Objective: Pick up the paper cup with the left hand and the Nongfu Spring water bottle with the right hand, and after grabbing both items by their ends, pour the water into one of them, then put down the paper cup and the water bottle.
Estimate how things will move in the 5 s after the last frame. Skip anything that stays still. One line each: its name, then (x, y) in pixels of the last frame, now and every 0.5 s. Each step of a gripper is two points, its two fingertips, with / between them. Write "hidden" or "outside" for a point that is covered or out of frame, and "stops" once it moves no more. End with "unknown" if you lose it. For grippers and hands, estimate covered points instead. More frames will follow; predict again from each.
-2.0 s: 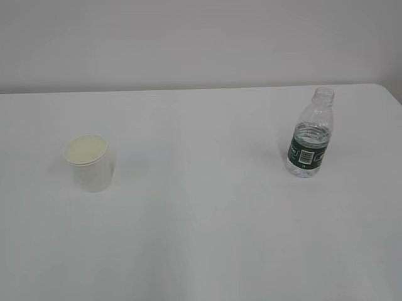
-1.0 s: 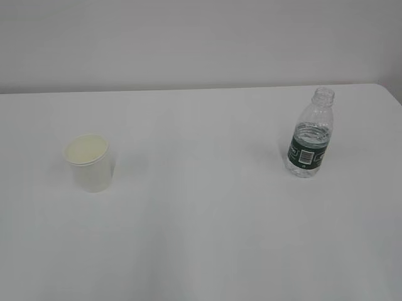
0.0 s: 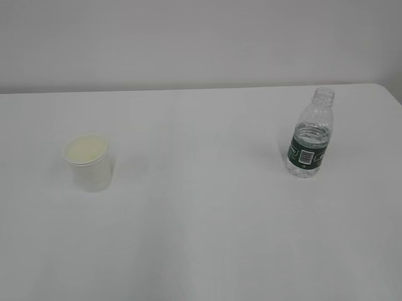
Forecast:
robot's left gripper: outside outside outside outside outside outside outside outside outside/(4, 97) (5, 109)/(37, 109) outside/(25, 120)
robot's right gripper: outside outside outside outside outside outside outside (393, 84)/outside (367, 84)/outside (344, 120)/(381, 115) (347, 130)/(384, 127)

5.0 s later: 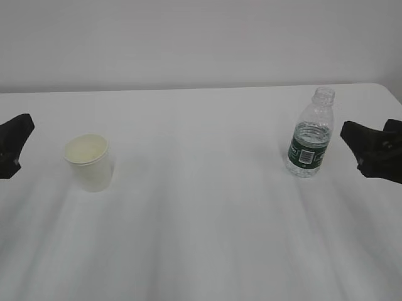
clear water bottle with green label: (310, 136) (310, 136) (310, 136) (310, 136) (310, 136) (310, 136) (310, 136) (311, 136) (313, 132) (314, 127) (320, 122)
robot's left gripper: outside/(25, 120) (36, 188)/(63, 194) (39, 196)/(65, 202) (27, 193)/(55, 197) (27, 193)/(55, 197) (27, 193)/(55, 197) (27, 194)/(55, 197) (29, 200)/(57, 204) stops
robot's right gripper: (347, 131)/(384, 128) (333, 148)/(367, 147) (317, 198)/(348, 192) (307, 178)/(341, 172) (295, 157)/(328, 152) (290, 146)/(323, 142) (287, 146)/(318, 142) (287, 144)/(316, 141) (291, 144)/(312, 141) (291, 141)/(312, 139) (292, 136)/(313, 131)

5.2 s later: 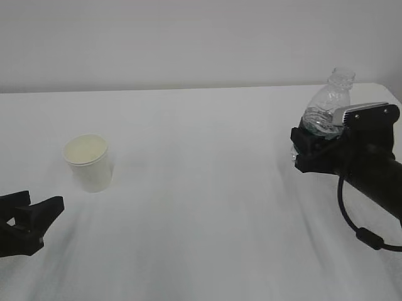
white paper cup: (89, 163) (89, 163) (89, 163) (89, 163) (89, 163) (89, 163) (89, 162) (93, 162) (110, 156) (142, 162) (167, 179)
clear water bottle with green label: (322, 121) (354, 116) (367, 118) (367, 118) (367, 118) (369, 117) (369, 117) (369, 117) (368, 118) (366, 121) (364, 125)
robot's left gripper: (30, 199)/(57, 202) (25, 193)/(64, 199) (44, 181)/(81, 185) (65, 170)/(98, 174) (69, 169)/(101, 172) (78, 162)/(109, 165) (81, 159)/(110, 161) (85, 158)/(109, 161) (108, 145)/(130, 152) (147, 151)/(163, 165) (175, 172)/(189, 189)
robot's right gripper: (298, 134)/(320, 129) (324, 128)/(349, 121) (328, 134)/(355, 125) (328, 134)/(355, 125) (328, 134)/(355, 125) (330, 133)/(357, 125) (331, 133)/(358, 125) (332, 133)/(358, 124) (332, 133)/(359, 124) (327, 135)/(354, 126) (326, 142)/(352, 132)

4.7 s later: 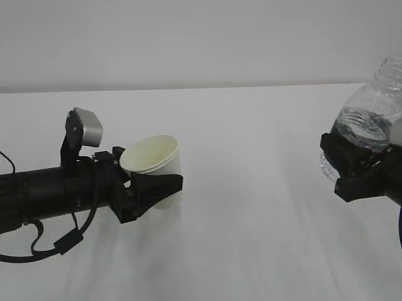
white paper cup: (155, 170) (176, 186) (198, 193) (219, 201) (242, 199) (263, 197) (268, 205) (270, 210) (271, 215) (277, 218) (283, 221)
clear water bottle with green label: (365, 123) (364, 127) (369, 134) (373, 141) (374, 149) (372, 157) (371, 161) (371, 165) (371, 168) (370, 171) (368, 172)
robot's left gripper: (162, 164)/(177, 179) (185, 179)/(199, 197) (211, 187)/(224, 211) (229, 183)/(242, 208) (243, 198)/(259, 224) (272, 188)/(288, 218) (269, 192)/(285, 221) (272, 197)/(287, 228) (275, 202)/(289, 234) (285, 206)/(299, 240) (287, 208)/(301, 242)
robot's right gripper: (326, 140)/(353, 131) (326, 145)/(352, 135) (330, 156)/(355, 146) (345, 158)/(372, 146) (342, 174)/(367, 159) (339, 179)/(364, 162) (340, 181)/(364, 160) (346, 182)/(367, 158) (349, 184)/(368, 157) (351, 184)/(368, 156) (353, 184)/(367, 155)

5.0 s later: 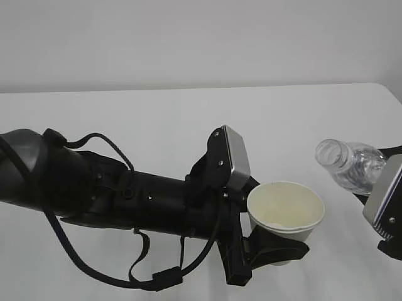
white paper cup: (283, 221) (285, 222) (290, 228) (293, 228) (293, 227) (293, 227) (293, 227) (293, 227) (293, 225) stops
clear water bottle with green label: (368, 172) (367, 169) (367, 163) (364, 162) (362, 162) (362, 162) (361, 162) (360, 158) (359, 152) stops
robot's left gripper: (287, 208)/(301, 242) (286, 208)/(301, 242) (296, 219)/(310, 255) (295, 215)/(311, 249) (295, 214)/(311, 248) (295, 214)/(311, 247) (295, 214)/(311, 247) (295, 214)/(311, 247) (295, 212)/(311, 244) (294, 209)/(311, 241) (294, 209)/(311, 241)
robot's right gripper: (353, 184)/(367, 155) (353, 176)/(365, 146) (357, 168)/(369, 138) (355, 165)/(365, 135) (355, 164)/(364, 133) (356, 164)/(364, 133) (357, 161)/(363, 131) (357, 155)/(362, 125) (356, 150)/(363, 120) (357, 148)/(363, 117) (357, 147)/(363, 116)

